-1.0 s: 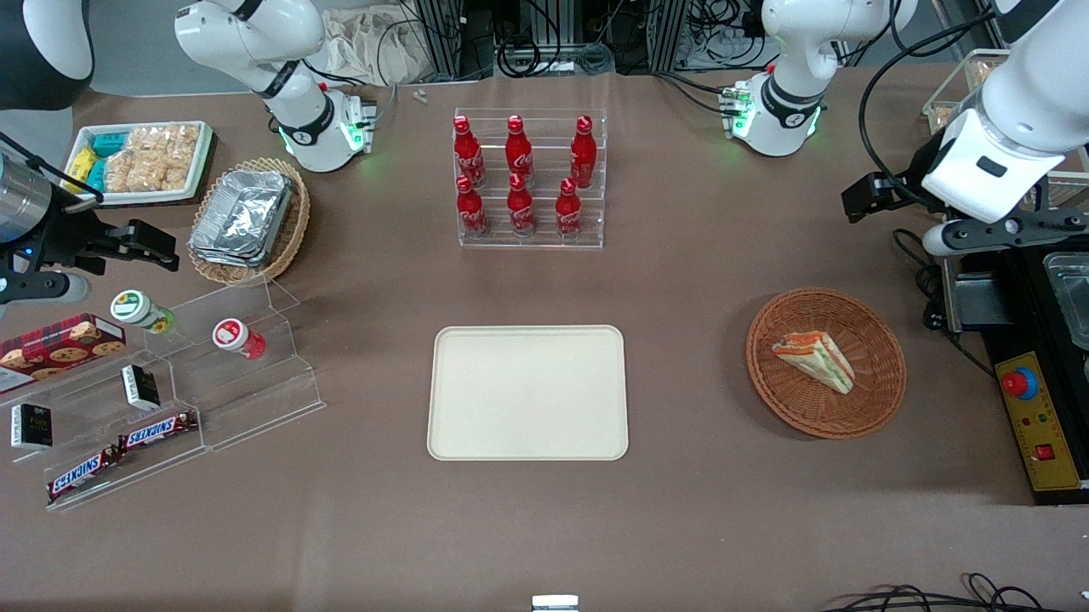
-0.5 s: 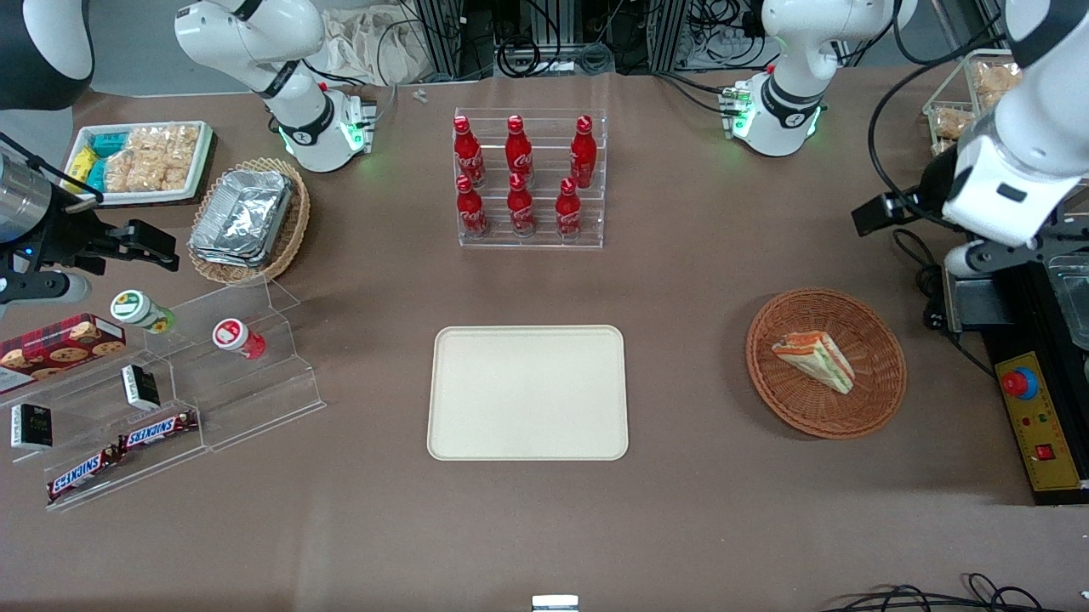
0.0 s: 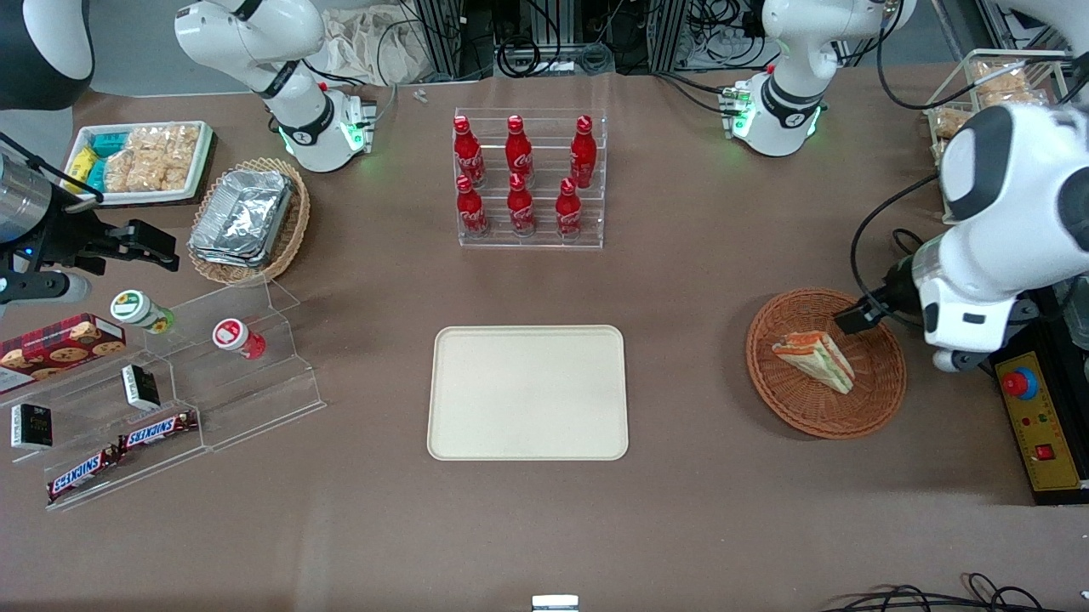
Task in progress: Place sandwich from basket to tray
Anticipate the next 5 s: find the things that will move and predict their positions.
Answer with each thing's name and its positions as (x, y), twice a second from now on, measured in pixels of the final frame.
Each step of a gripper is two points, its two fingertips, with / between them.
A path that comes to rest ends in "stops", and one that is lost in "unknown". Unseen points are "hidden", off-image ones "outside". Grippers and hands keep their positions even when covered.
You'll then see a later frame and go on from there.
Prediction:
triangular sandwich: (817, 359) (817, 359) (817, 359) (817, 361) (812, 362) (783, 348) (704, 335) (644, 355) (615, 373) (608, 378) (606, 379)
gripper: (848, 328)/(892, 294) (829, 357)/(857, 317) (817, 380)/(835, 338) (811, 383)/(826, 343) (829, 375)/(835, 359) (809, 354)/(816, 345) (700, 328)/(709, 322) (639, 338)/(649, 337) (605, 360)/(615, 360) (601, 372)/(615, 371) (594, 383)/(635, 381)

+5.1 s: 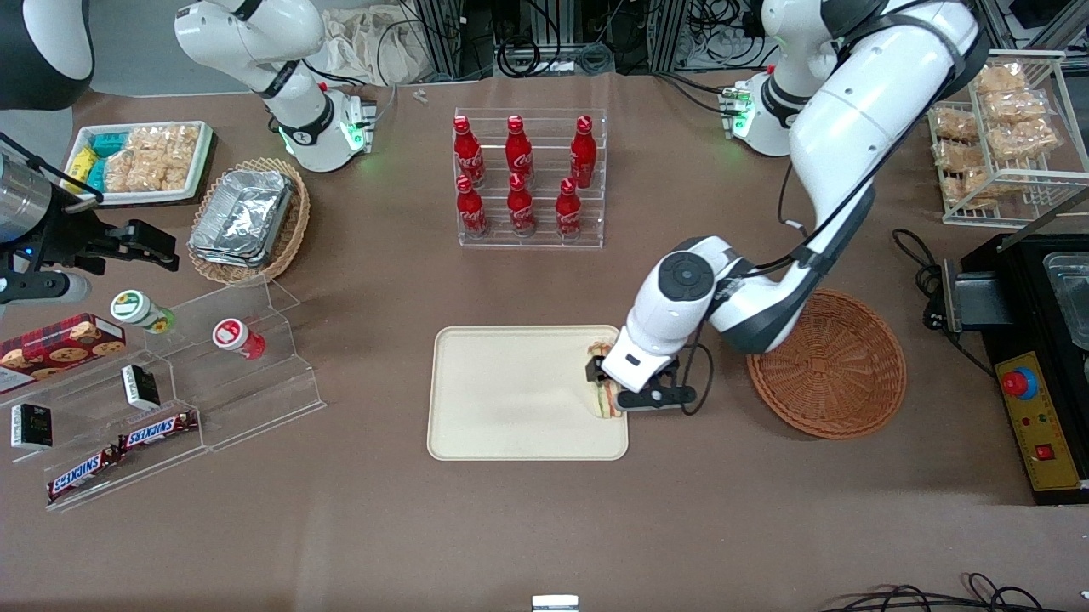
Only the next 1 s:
gripper: (599, 390)/(645, 387) (654, 388)/(704, 374) (717, 334)/(774, 319)

